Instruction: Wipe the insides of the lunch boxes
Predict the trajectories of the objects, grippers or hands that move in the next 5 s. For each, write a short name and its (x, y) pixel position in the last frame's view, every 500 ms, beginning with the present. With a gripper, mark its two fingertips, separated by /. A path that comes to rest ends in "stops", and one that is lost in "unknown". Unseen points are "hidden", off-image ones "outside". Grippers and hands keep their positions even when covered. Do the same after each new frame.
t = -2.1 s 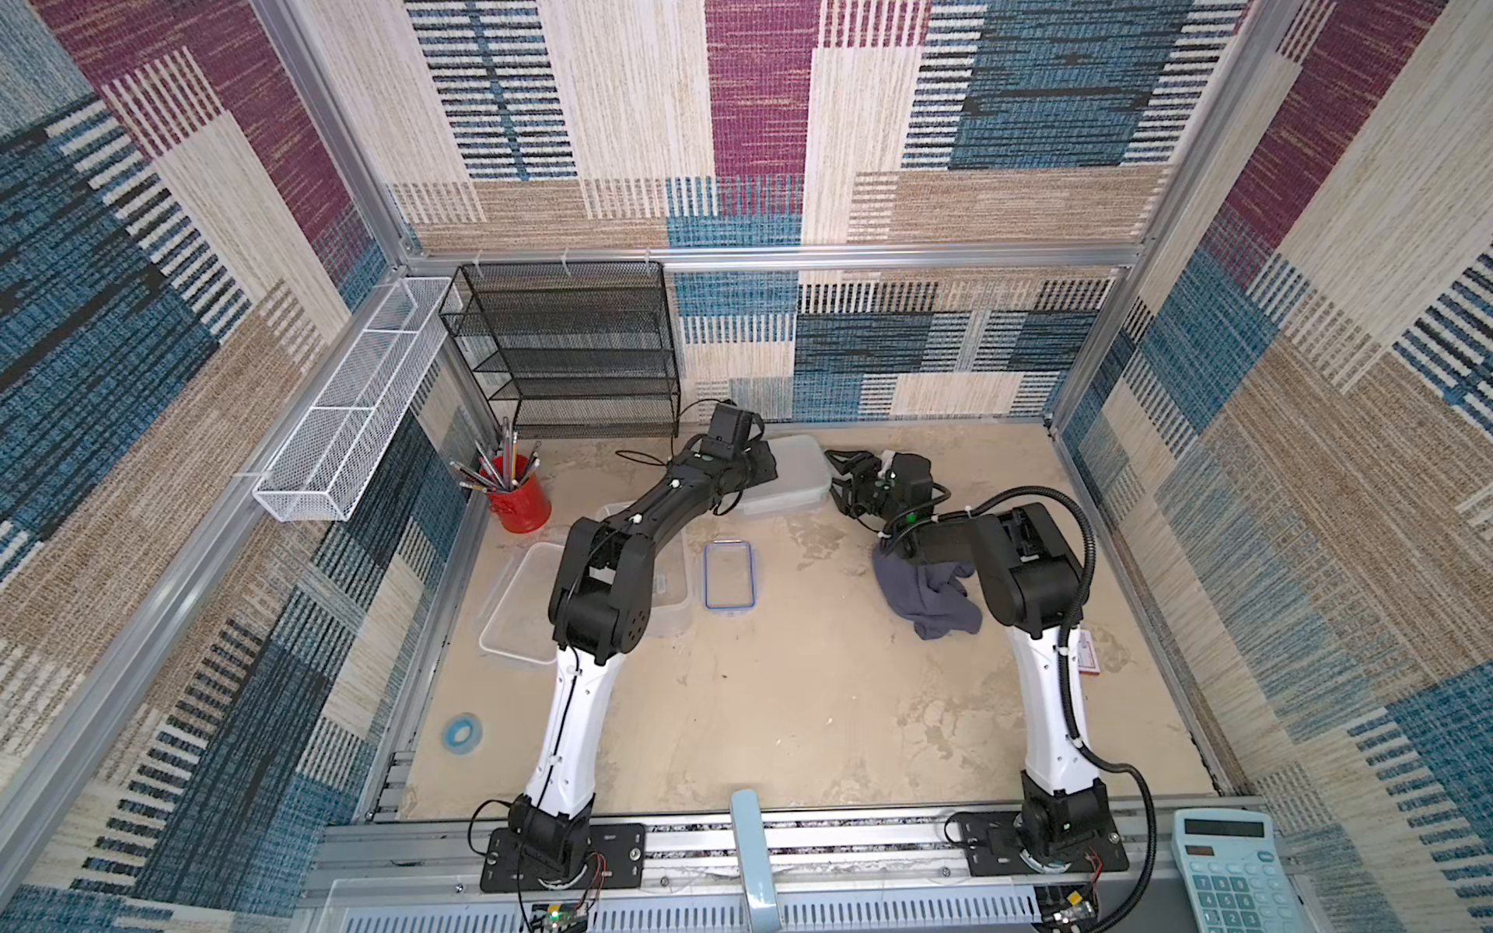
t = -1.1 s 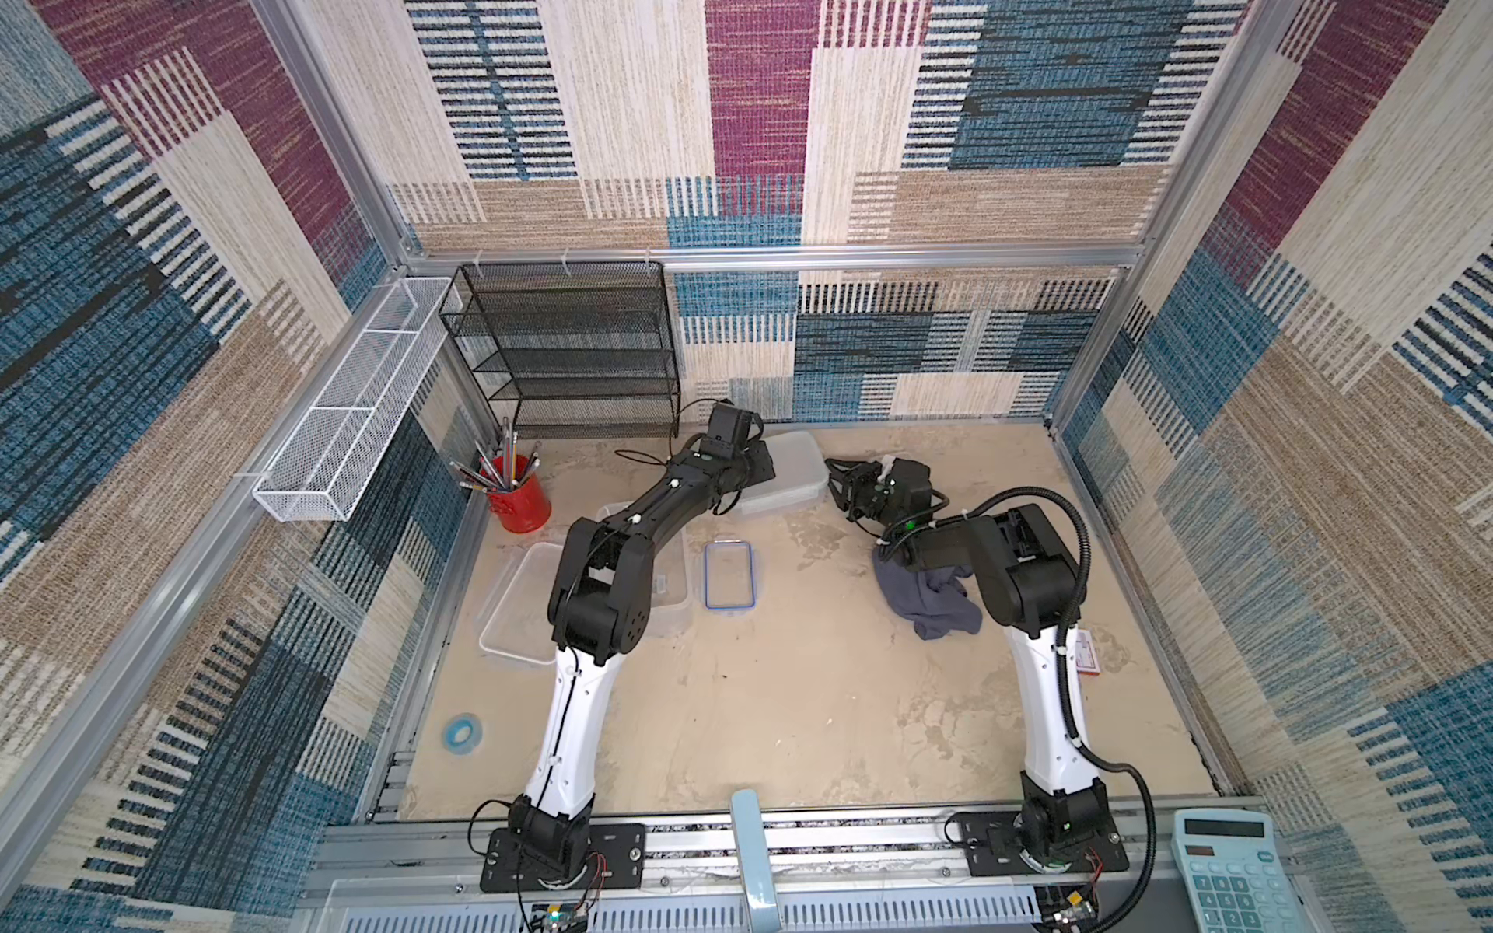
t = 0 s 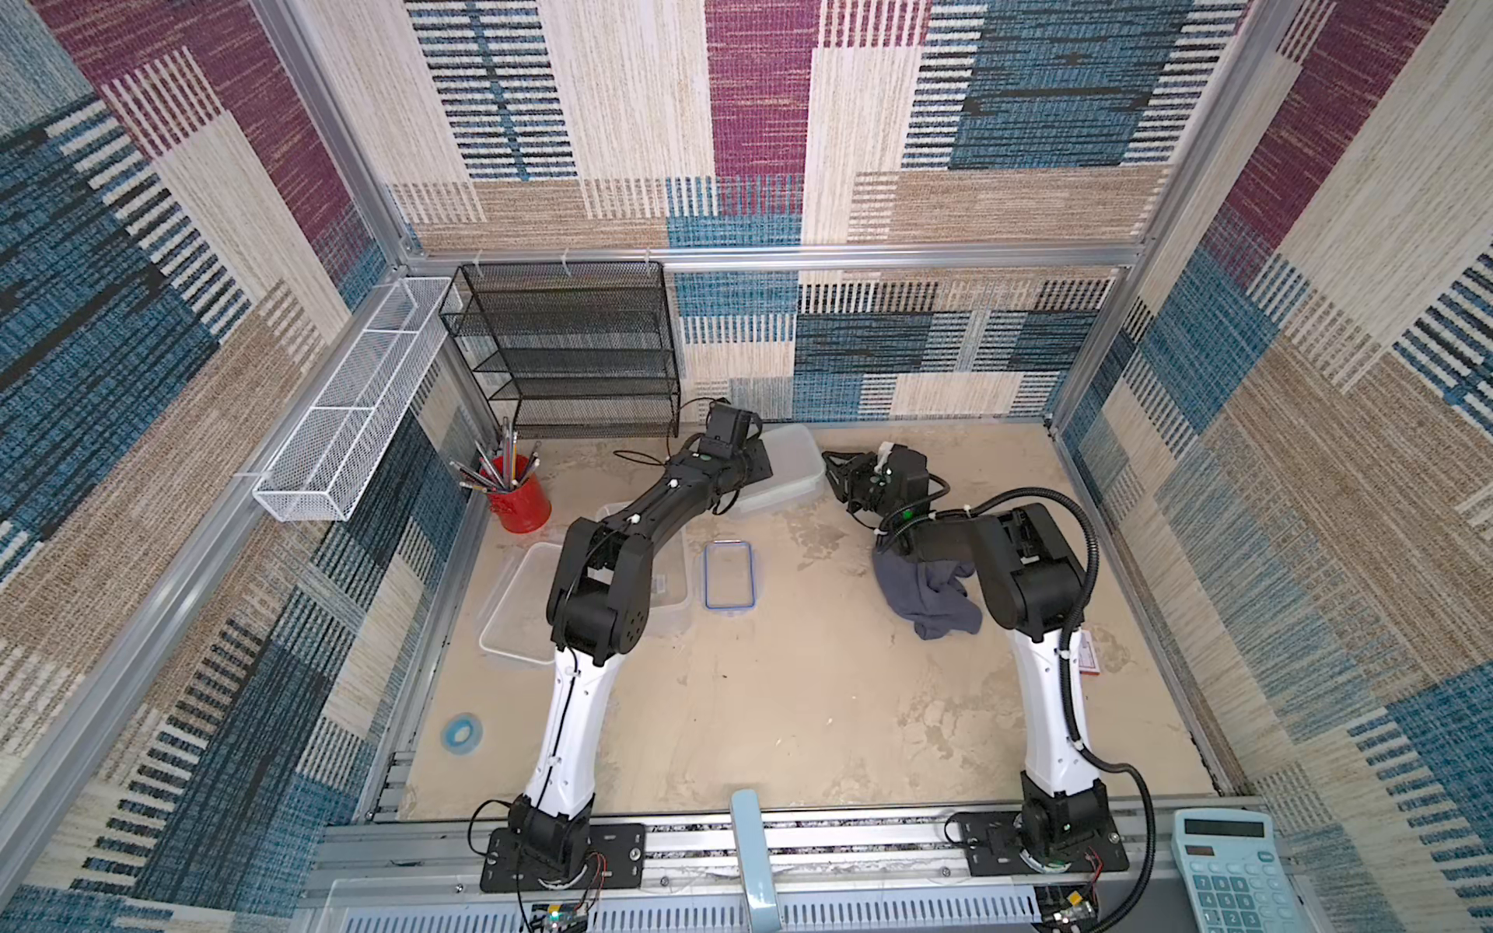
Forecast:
robot's left gripper: (747, 477)/(769, 470) (747, 477)/(769, 470) (748, 477)/(770, 470) (750, 476)/(772, 468) (752, 469)/(782, 461) (719, 458)/(751, 442) (715, 513)/(743, 489) (730, 507)/(755, 482) (732, 488)/(757, 467) stops
robot's right gripper: (822, 453)/(823, 464) (826, 460)/(828, 468) (834, 464)/(836, 472) (838, 451)/(842, 465) (840, 421)/(852, 440) (792, 399)/(793, 400) (791, 439)/(792, 439) (800, 459)/(800, 459) (802, 470)/(803, 470) (796, 448)/(798, 448) (792, 453)/(795, 453)

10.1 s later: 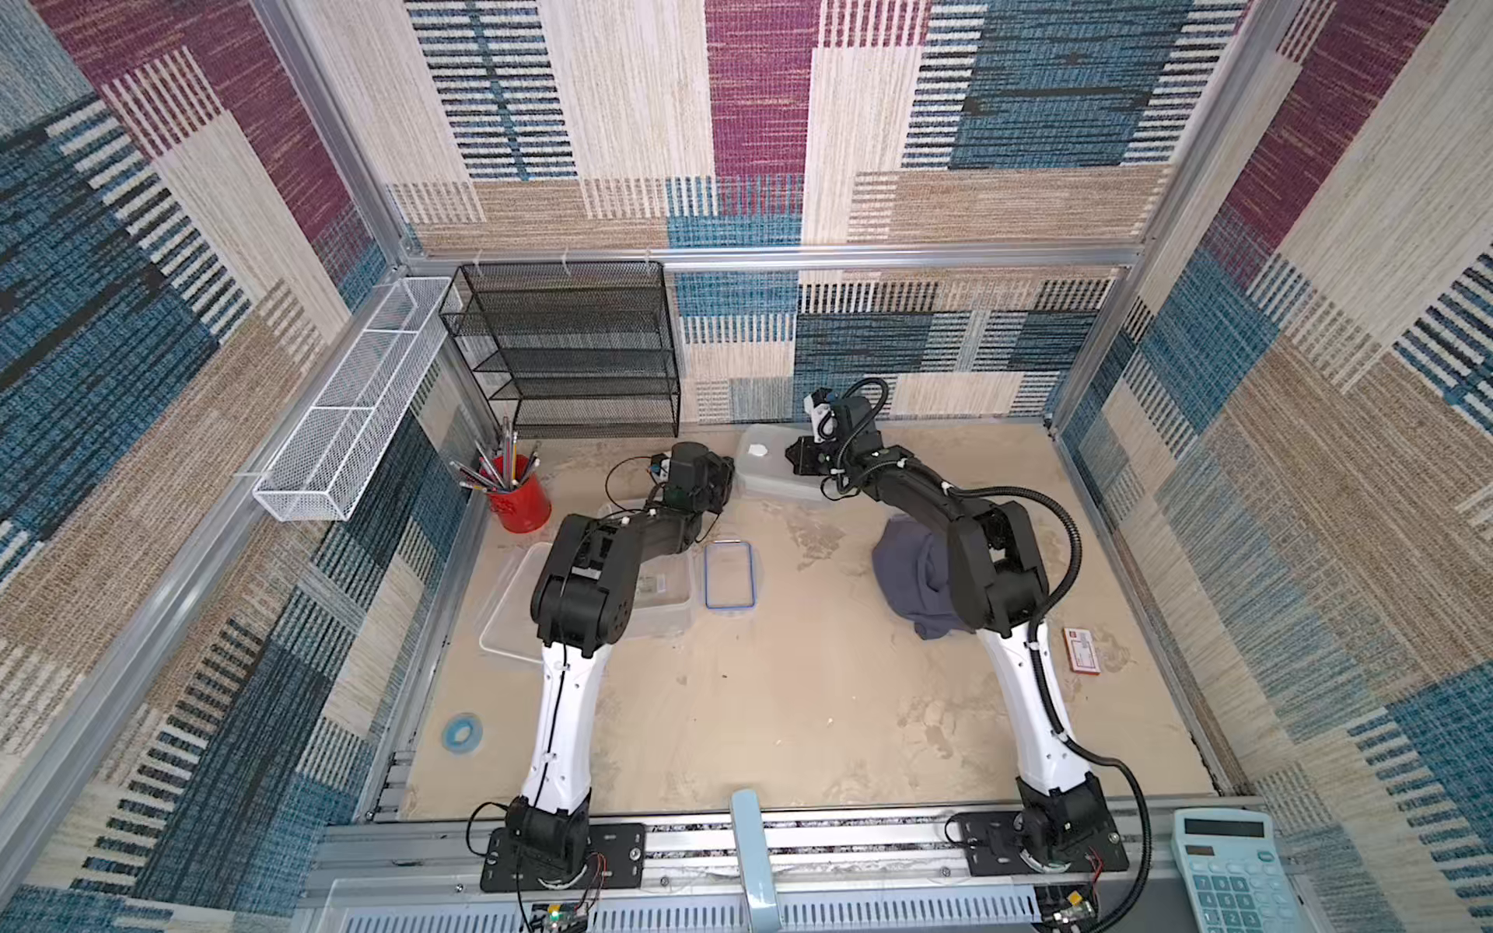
robot's left gripper: (732, 468)/(733, 459) (730, 467)/(732, 461) (735, 457)/(739, 443) (730, 456)/(739, 437) (761, 492)/(777, 471) (770, 499)/(787, 480) (750, 485)/(766, 466) (741, 476)/(758, 459) (737, 486)/(757, 468) stops
robot's right gripper: (788, 463)/(792, 463) (789, 463)/(794, 463) (789, 458)/(793, 458) (782, 422)/(804, 425) (805, 415)/(837, 422) (805, 420)/(831, 426) (794, 445)/(821, 449) (789, 475)/(822, 479) (797, 482)/(830, 498) (802, 476)/(824, 501) (813, 467)/(822, 493)

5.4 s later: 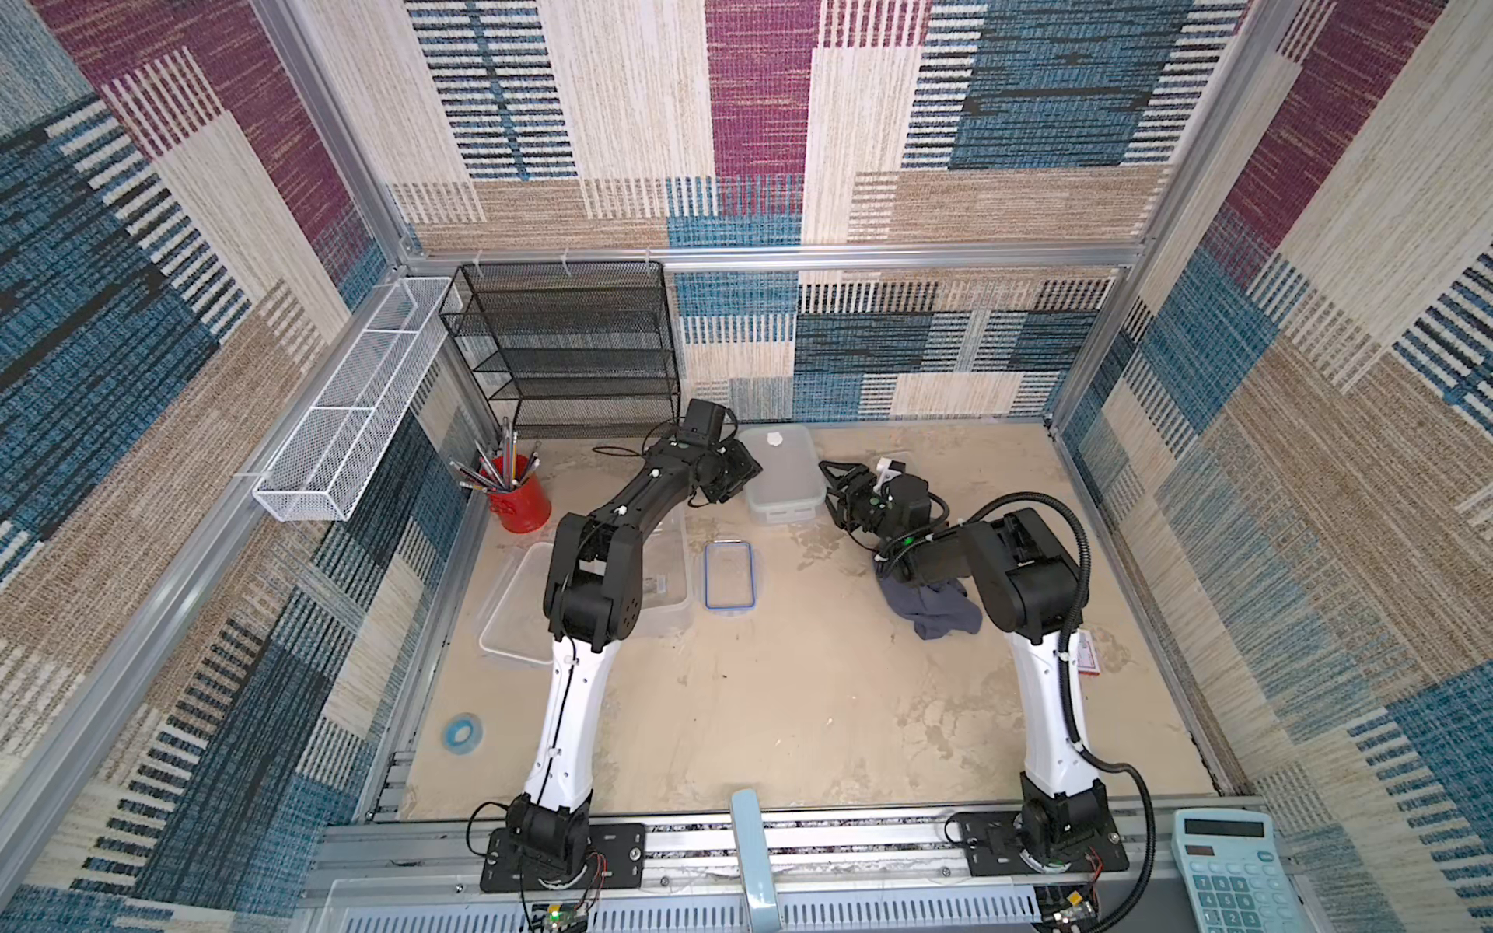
robot's right gripper: (820, 462)/(820, 487) (818, 464)/(817, 480) (817, 462)/(815, 472) (817, 460)/(816, 474) (816, 465)/(816, 476) (816, 467)/(817, 477) (816, 464)/(820, 474) (817, 460)/(824, 470) (822, 465)/(831, 475) (832, 490)/(840, 499) (829, 455)/(834, 474)

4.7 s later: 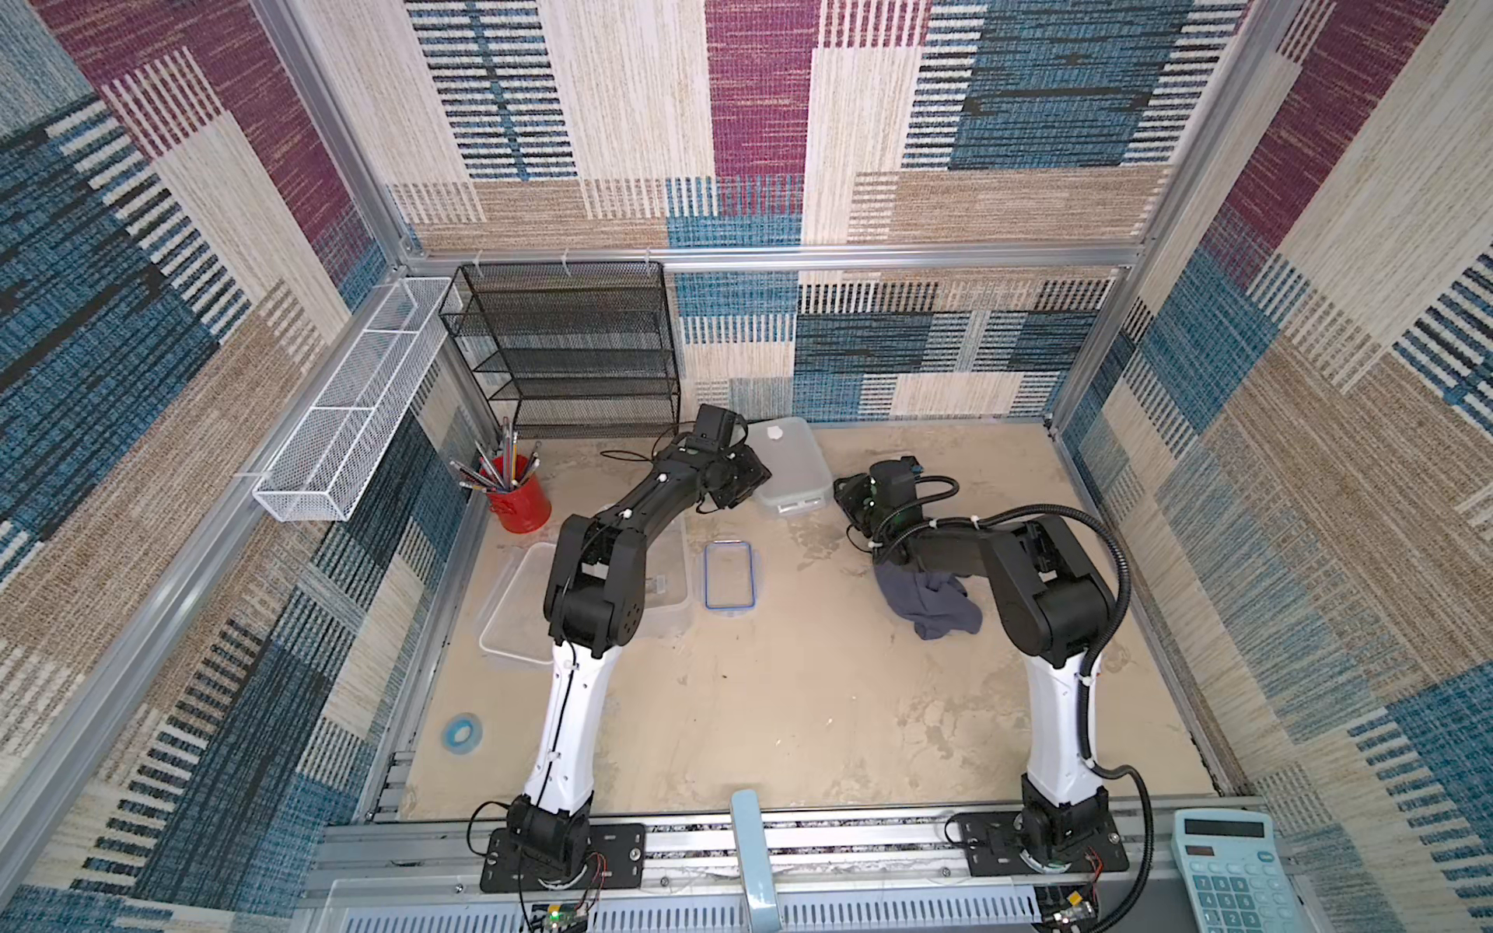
robot's right gripper: (835, 480)/(845, 493) (827, 451)/(831, 475) (827, 459)/(829, 485) (829, 460)/(827, 483) (824, 457)/(820, 474) (822, 464)/(821, 473) (826, 466)/(826, 474) (833, 476)/(835, 484) (835, 476)/(840, 487) (829, 440)/(843, 454) (790, 414)/(792, 414)

